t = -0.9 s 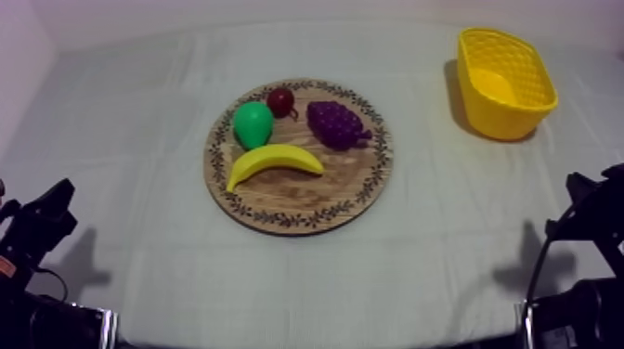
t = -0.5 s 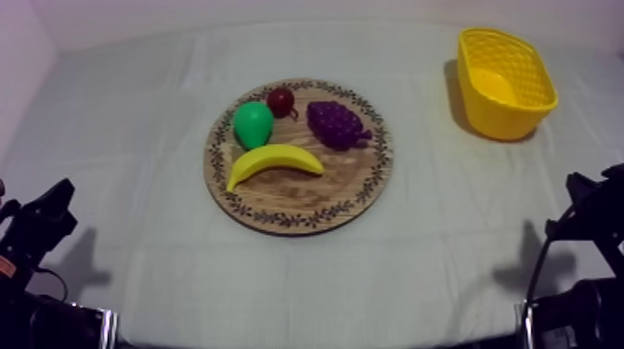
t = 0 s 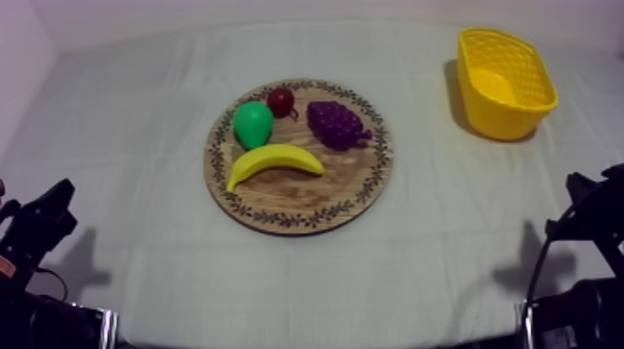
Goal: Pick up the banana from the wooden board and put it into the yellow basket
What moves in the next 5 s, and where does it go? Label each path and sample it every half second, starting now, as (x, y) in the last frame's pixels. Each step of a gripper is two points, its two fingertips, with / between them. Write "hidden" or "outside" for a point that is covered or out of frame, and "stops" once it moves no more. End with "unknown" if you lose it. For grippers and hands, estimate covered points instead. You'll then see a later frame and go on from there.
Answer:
yellow banana: (274, 160) (274, 160) (274, 160) (274, 160) (274, 160) (274, 160) (274, 160) (274, 160) (278, 170) (326, 60) hidden
robot's right gripper: (571, 179)/(572, 178) (573, 144)/(574, 144) (542, 48)/(543, 47) (460, 22)/(461, 20) (372, 95)/(375, 73) (317, 147)/(318, 87) (280, 168)/(281, 118) (279, 180)/(280, 142) (284, 172)/(284, 153) (339, 70)/(345, 51) outside

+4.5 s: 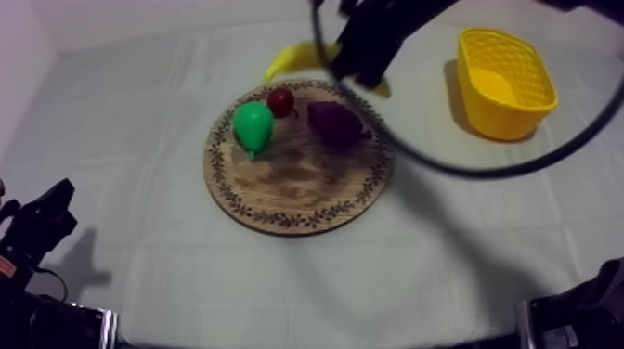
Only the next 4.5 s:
robot's right gripper: (339, 70)/(345, 51) outside (505, 27)/(518, 23) (505, 45)/(534, 37) (534, 29)/(563, 24) (570, 66)/(578, 63) (561, 175)/(562, 174) (569, 180)/(571, 180) stops

